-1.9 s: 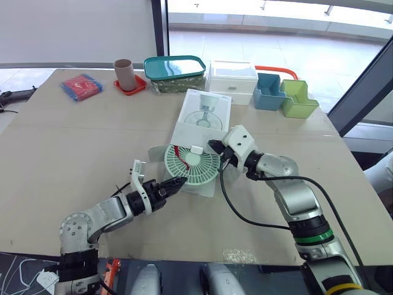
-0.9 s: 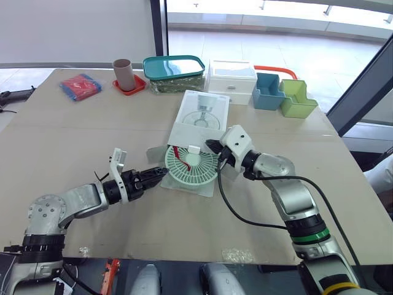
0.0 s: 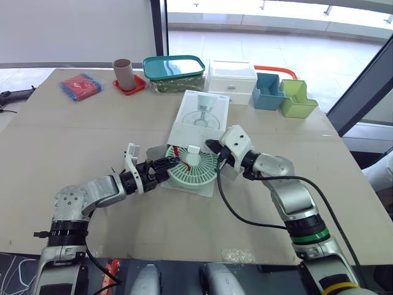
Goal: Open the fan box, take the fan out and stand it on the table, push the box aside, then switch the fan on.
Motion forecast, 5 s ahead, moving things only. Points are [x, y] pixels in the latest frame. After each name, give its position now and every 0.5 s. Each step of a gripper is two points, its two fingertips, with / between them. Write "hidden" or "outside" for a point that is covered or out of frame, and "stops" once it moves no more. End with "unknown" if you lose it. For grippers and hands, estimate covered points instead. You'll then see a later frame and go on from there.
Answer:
mint green desk fan: [194, 159] [195, 159] [190, 171] [186, 176] [182, 180] [179, 185] stops
left gripper: [179, 159]/[179, 162] [181, 162]/[181, 165] [172, 179]/[171, 182] [157, 183]/[160, 188] [142, 187]/[150, 195] [127, 191]/[140, 202] [131, 178]/[134, 203] [139, 173]/[136, 204] [152, 178]/[148, 205] [164, 184]/[160, 206] [170, 182]/[165, 201]
right gripper: [207, 140]/[205, 142] [208, 140]/[206, 142] [208, 141]/[206, 143] [209, 140]/[207, 142] [210, 140]/[208, 142] [211, 140]/[209, 142] [223, 156]/[218, 178] [229, 166]/[223, 199] [226, 168]/[220, 197] [222, 170]/[217, 196] [219, 171]/[213, 201]

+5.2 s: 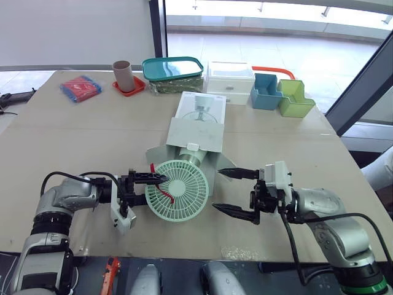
mint green desk fan: [179, 184] [184, 181] [184, 180] [160, 155] [137, 131] [114, 106] [106, 110] [97, 114] stops
white cardboard fan box: [195, 135] [195, 135] [195, 135] [192, 133] [189, 131] [185, 129] stops
left gripper: [170, 179]/[165, 199] [173, 179]/[168, 192] [171, 178]/[166, 191] [142, 151]/[147, 163] [113, 125]/[128, 136] [85, 98]/[109, 108] [76, 101]/[99, 109] [66, 104]/[89, 110] [68, 109]/[93, 113] [70, 113]/[97, 116] [70, 116]/[100, 119]
right gripper: [217, 171]/[212, 205] [219, 168]/[212, 203] [220, 167]/[213, 201] [218, 165]/[211, 197] [216, 162]/[209, 194] [214, 160]/[208, 191] stops

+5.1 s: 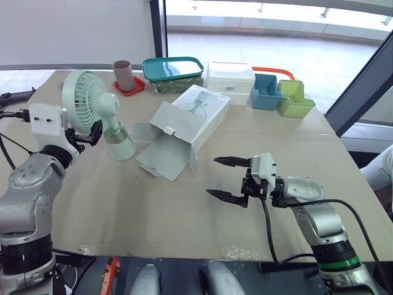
white cardboard fan box: [184, 128] [184, 128] [182, 128] [182, 128] [182, 128] [183, 127] [187, 129] [186, 129] [185, 129] [193, 134] [216, 141]
left gripper: [69, 117]/[101, 120] [58, 124]/[95, 136] [130, 173]/[148, 194] [139, 171]/[155, 194] [148, 169]/[161, 193] [150, 170]/[164, 193] [152, 170]/[166, 193] [152, 169]/[167, 192] [153, 169]/[168, 191] [155, 168]/[170, 191] [156, 168]/[172, 191]
right gripper: [213, 160]/[206, 190] [217, 163]/[208, 192] [211, 155]/[196, 180] [204, 152]/[185, 168] [199, 149]/[179, 156] [201, 149]/[196, 151] [215, 152]/[211, 153] [214, 150]/[209, 152] [213, 147]/[209, 149] [225, 146]/[220, 148] [254, 153]/[250, 154]

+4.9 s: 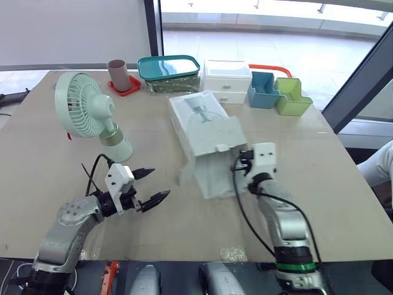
white cardboard fan box: [208, 141] [249, 140] [273, 143] [278, 145] [279, 145] [275, 144] [269, 142] [272, 142] [275, 143] [278, 143] [278, 143]
left gripper: [155, 168]/[171, 191] [160, 168]/[175, 191] [163, 170]/[177, 193] [173, 185]/[181, 213] [179, 192]/[183, 224] [178, 187]/[183, 217] [170, 179]/[179, 206] [149, 170]/[164, 190] [107, 159]/[131, 169] [66, 148]/[98, 147] [59, 136]/[91, 136]
right gripper: [247, 152]/[243, 153] [282, 157]/[278, 158] [304, 164]/[300, 165] [309, 167]/[305, 167] [313, 168]/[295, 170] [302, 178]/[273, 191] [256, 191]/[240, 220] [226, 172]/[215, 204] [220, 169]/[210, 200] [214, 166]/[206, 195] [214, 165]/[206, 195]

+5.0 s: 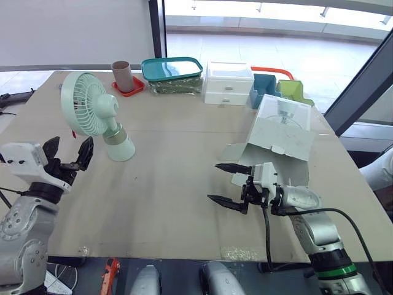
mint green desk fan: [98, 115] [98, 115] [98, 115] [98, 115] [95, 114] [101, 115] [152, 124] [172, 127] [175, 128] [178, 129] [179, 129]
left gripper: [59, 136]/[91, 136] [65, 122]/[96, 123] [68, 118]/[99, 119] [69, 117]/[96, 116] [68, 117]/[93, 116] [72, 117]/[98, 116] [126, 123]/[149, 127] [147, 126]/[169, 130] [150, 126]/[172, 131] [153, 127]/[175, 132] [155, 127]/[176, 132]
right gripper: [214, 165]/[206, 195] [214, 165]/[206, 194] [215, 164]/[206, 194] [216, 165]/[206, 194] [216, 165]/[206, 194] [216, 167]/[207, 195] [212, 146]/[198, 171] [203, 136]/[187, 154] [200, 137]/[186, 150] [197, 137]/[185, 145] [195, 137]/[185, 142]

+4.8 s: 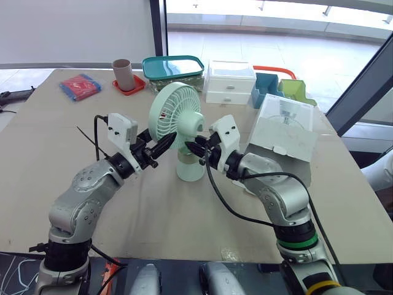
mint green desk fan: [179, 130] [179, 129] [180, 128] [180, 128] [180, 128] [178, 130] [184, 140] [193, 152] [191, 161] [186, 169] [183, 173]
left gripper: [155, 127]/[176, 132] [155, 126]/[177, 131] [156, 125]/[177, 130] [156, 125]/[177, 130] [156, 126]/[177, 131] [155, 127]/[183, 140] [152, 146]/[172, 166] [147, 169]/[157, 195] [150, 180]/[155, 201] [155, 188]/[157, 201] [160, 194]/[161, 199]
right gripper: [195, 138]/[185, 143] [195, 137]/[184, 141] [195, 136]/[184, 140] [195, 135]/[185, 140] [195, 136]/[185, 141] [194, 138]/[184, 143] [197, 147]/[189, 154] [202, 158]/[196, 166] [199, 165]/[194, 175] [195, 171]/[190, 182] [193, 175]/[188, 187]

